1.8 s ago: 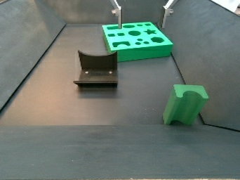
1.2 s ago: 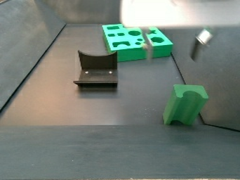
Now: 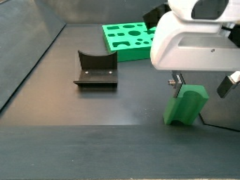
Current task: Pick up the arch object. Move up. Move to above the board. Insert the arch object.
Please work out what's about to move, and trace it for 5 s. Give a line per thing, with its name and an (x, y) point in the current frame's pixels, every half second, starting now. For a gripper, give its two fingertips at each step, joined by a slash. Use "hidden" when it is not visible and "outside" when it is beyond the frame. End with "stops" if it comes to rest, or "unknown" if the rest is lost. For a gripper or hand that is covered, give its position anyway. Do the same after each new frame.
green arch block: (186, 105) (186, 105) (186, 105) (185, 104) (183, 103) (183, 99) (190, 87) (200, 65) (211, 31) hidden hidden
gripper: (176, 94)/(217, 94) (171, 99)/(210, 100) (165, 105)/(202, 105) (175, 105)/(192, 105) (174, 105)/(191, 104) (173, 101)/(190, 101) (178, 88)/(197, 88) (188, 66)/(211, 66) (205, 27)/(234, 27) outside outside

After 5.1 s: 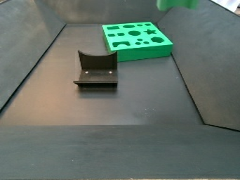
green arch block: hidden hidden hidden hidden hidden (135, 0) (128, 11) (122, 23) (121, 29) stops
gripper: outside outside outside outside outside outside (124, 8)/(135, 7) (116, 21)/(127, 20) (116, 28)/(126, 27) stops

